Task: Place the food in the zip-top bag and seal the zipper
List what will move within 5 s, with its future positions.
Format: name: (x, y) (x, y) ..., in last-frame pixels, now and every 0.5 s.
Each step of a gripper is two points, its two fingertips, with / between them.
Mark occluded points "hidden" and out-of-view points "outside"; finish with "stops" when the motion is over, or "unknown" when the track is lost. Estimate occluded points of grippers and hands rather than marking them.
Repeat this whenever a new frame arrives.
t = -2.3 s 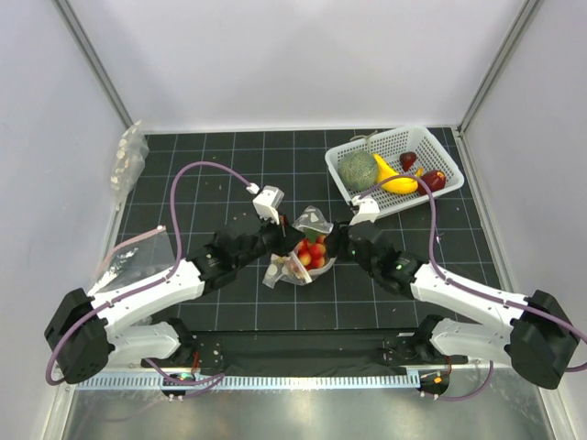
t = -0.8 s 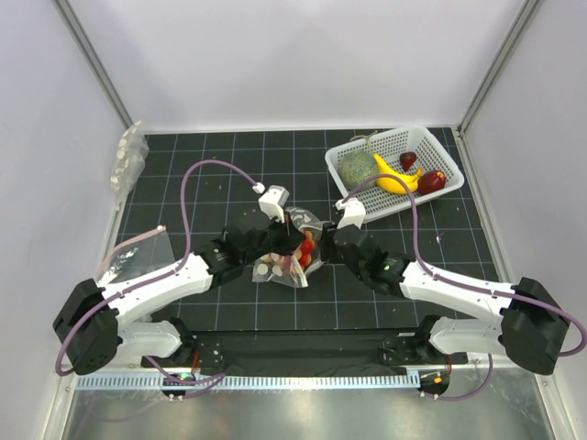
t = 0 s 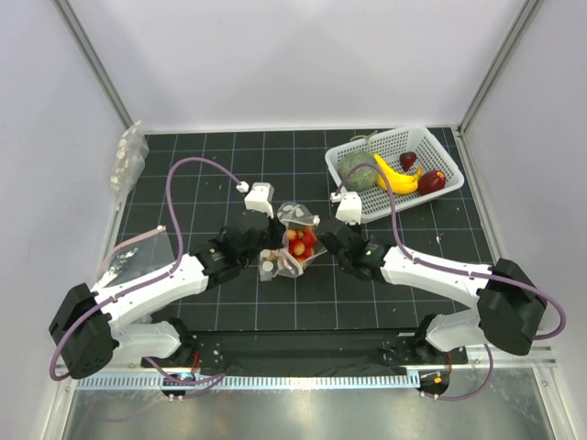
polka-dot zip-top bag: (291, 243) (291, 242) (293, 241) (304, 234) (305, 230) (293, 234) (297, 234) (300, 235) (308, 236) (312, 237) (312, 243)
red and yellow fruit cluster: (299, 244) (297, 245) (297, 244) (310, 240) (309, 243) (287, 250) (289, 251) (291, 252) (297, 253) stops
robot's left gripper: (284, 227)/(284, 227) (289, 226)/(289, 226) (287, 226)/(287, 226) (288, 216)/(288, 216) (282, 216)/(282, 216) (287, 225)/(291, 226) (286, 227)/(303, 232) (280, 227)/(288, 229) (290, 232)/(294, 233) (299, 237)/(303, 238) (302, 236)/(305, 237)
robot's right gripper: (338, 235)/(345, 235) (331, 236)/(345, 235) (328, 247)/(331, 247) (307, 200)/(307, 200) (317, 219)/(317, 219) (309, 226)/(309, 226) (300, 229)/(318, 223) (301, 226)/(330, 222) (321, 217)/(348, 224) stops

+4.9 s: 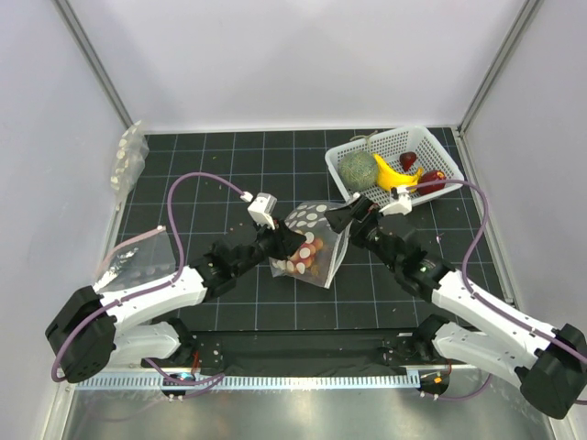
polka-dot zip-top bag: (312, 243) (313, 245) (315, 247) (316, 252) (318, 259) (313, 277) (309, 279) (305, 276) (310, 282) stops
red and yellow fruit cluster: (301, 255) (302, 256) (304, 257) (308, 263) (315, 271) (310, 290) (307, 291) (301, 285) (306, 289) stops
robot's left gripper: (301, 235)/(305, 236) (302, 236)/(305, 237) (300, 236)/(304, 237) (261, 214)/(281, 218) (249, 223)/(275, 234) (256, 225)/(277, 248) (286, 250)/(286, 250) (289, 254)/(289, 254) (300, 258)/(300, 258) stops
robot's right gripper: (327, 213)/(348, 225) (329, 219)/(352, 230) (346, 227)/(346, 227) (310, 227)/(310, 227) (311, 238)/(311, 238) (313, 257)/(313, 257) (310, 266)/(310, 266) (302, 265)/(305, 251) (293, 255)/(299, 234) (292, 244)/(294, 239) (304, 243)/(306, 235)

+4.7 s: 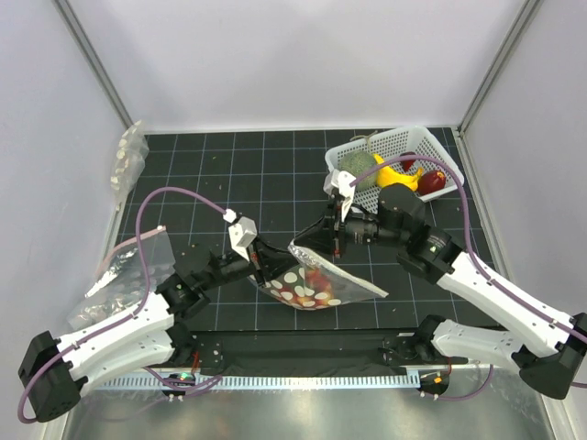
polka-dot zip-top bag: (313, 282) (309, 281) (309, 279) (312, 273) (323, 271) (302, 289) (316, 283) (300, 284) (281, 271) (256, 261) (242, 256)
red and yellow fruit cluster: (306, 289) (308, 289) (305, 287) (309, 285) (325, 279) (299, 299) (310, 286) (300, 292) (283, 278) (272, 270) (250, 265)
robot's left gripper: (301, 255)/(302, 257) (301, 256)/(301, 256) (300, 256)/(300, 256) (298, 250)/(301, 257) (293, 239)/(302, 266) (291, 237)/(300, 265) (303, 253)/(304, 256) (299, 252)/(299, 252) (260, 238)/(260, 238) (203, 228)/(203, 228) (199, 226)/(199, 226)
robot's right gripper: (295, 241)/(296, 239) (303, 246)/(307, 235) (304, 246)/(305, 241) (330, 232)/(331, 231) (307, 241)/(307, 240) (303, 251)/(303, 250) (301, 254)/(301, 253) (302, 248)/(302, 247) (302, 247)/(302, 246) (307, 245)/(308, 244) (312, 249)/(322, 230)

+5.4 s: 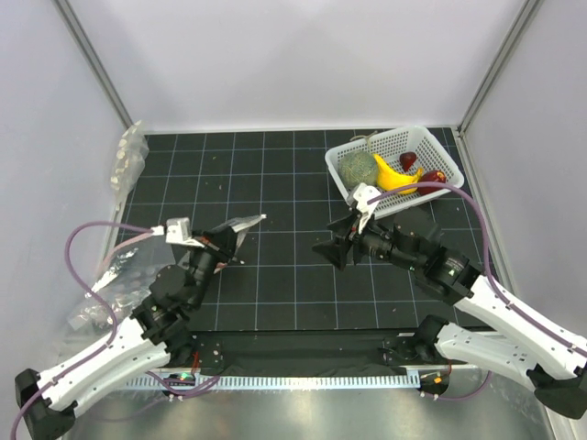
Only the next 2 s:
polka-dot zip-top bag: (220, 249) (282, 236) (317, 226) (296, 228) (293, 228)
red and yellow fruit cluster: (212, 261) (283, 249) (329, 230) (313, 229) (310, 229)
robot's left gripper: (239, 222)/(239, 222) (283, 180)/(283, 180) (282, 185)/(313, 182) (242, 215)/(273, 214) (236, 214)/(268, 214)
robot's right gripper: (314, 246)/(327, 227) (335, 219)/(360, 206) (355, 202)/(388, 201) (358, 192)/(391, 201) (373, 194)/(405, 205)

